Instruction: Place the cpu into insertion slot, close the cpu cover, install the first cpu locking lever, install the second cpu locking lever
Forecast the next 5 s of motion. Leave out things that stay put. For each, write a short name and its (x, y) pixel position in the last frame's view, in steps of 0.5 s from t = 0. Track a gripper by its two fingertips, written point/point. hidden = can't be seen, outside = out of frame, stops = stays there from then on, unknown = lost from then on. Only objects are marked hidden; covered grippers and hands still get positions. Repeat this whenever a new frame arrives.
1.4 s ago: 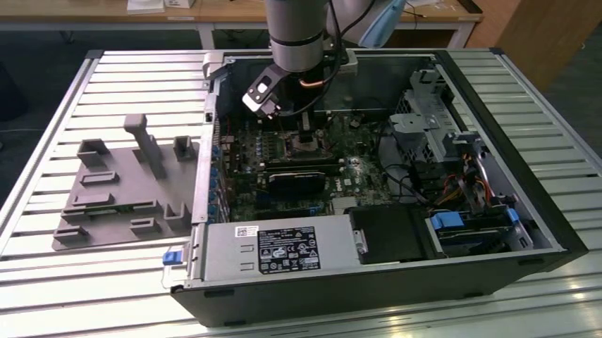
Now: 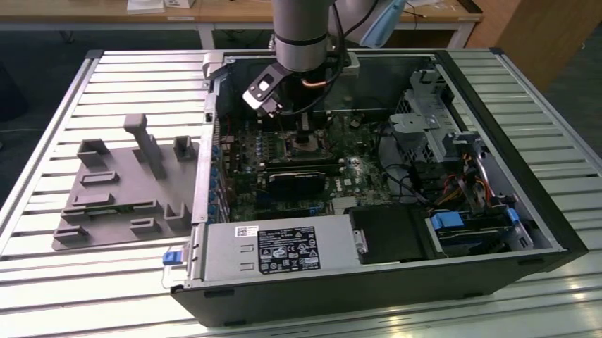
gripper: (303, 145)/(303, 145) (305, 145)/(305, 145) (306, 146)/(306, 146) (306, 146)/(306, 146) (306, 146)/(306, 146) (306, 146)/(306, 146) (306, 146)/(306, 146) (307, 144)/(307, 144) (307, 141)/(307, 141) (307, 136)/(307, 136) (308, 130)/(308, 130)

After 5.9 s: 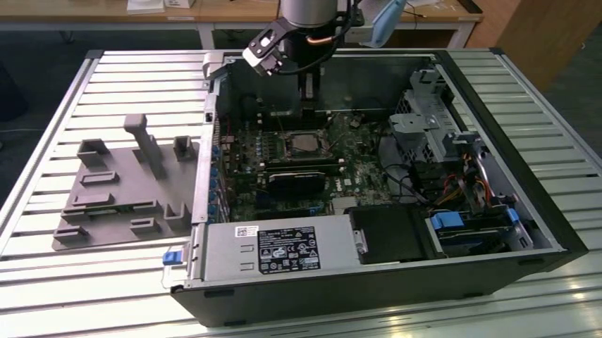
gripper: (309, 121)/(309, 121) (309, 121)/(309, 121) (309, 121)/(309, 121) (309, 121)/(309, 121) (310, 121)/(310, 121) (317, 121)/(317, 121) (324, 121)/(324, 121) (332, 120)/(332, 120) (339, 120)/(339, 120) (345, 120)/(345, 120) (351, 120)/(351, 120)

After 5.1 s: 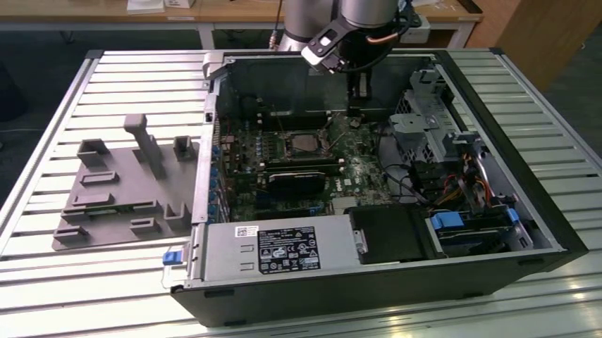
gripper: (352, 120)/(352, 120) (355, 121)/(355, 121) (357, 123)/(357, 123) (358, 126)/(358, 125) (357, 128)/(357, 128) (357, 128)/(357, 128) (354, 128)/(354, 128) (350, 129)/(349, 129) (344, 129)/(344, 129) stops

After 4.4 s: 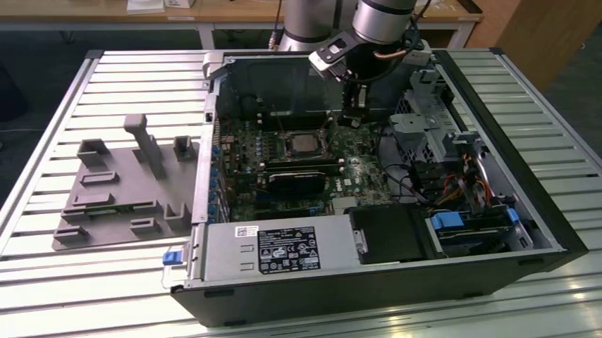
metal CPU socket cover: (327, 133) (325, 133) (323, 132) (323, 132) (321, 131) (317, 133) (308, 140) stops
gripper: (343, 129)/(343, 129) (342, 129)/(342, 129) (338, 129)/(338, 129) (337, 129)/(337, 129) (335, 129)/(335, 129) (334, 130)/(334, 129) (334, 130)/(334, 129) (335, 130)/(335, 130) (332, 131)/(332, 131) (328, 132)/(328, 132) (322, 133)/(322, 133)

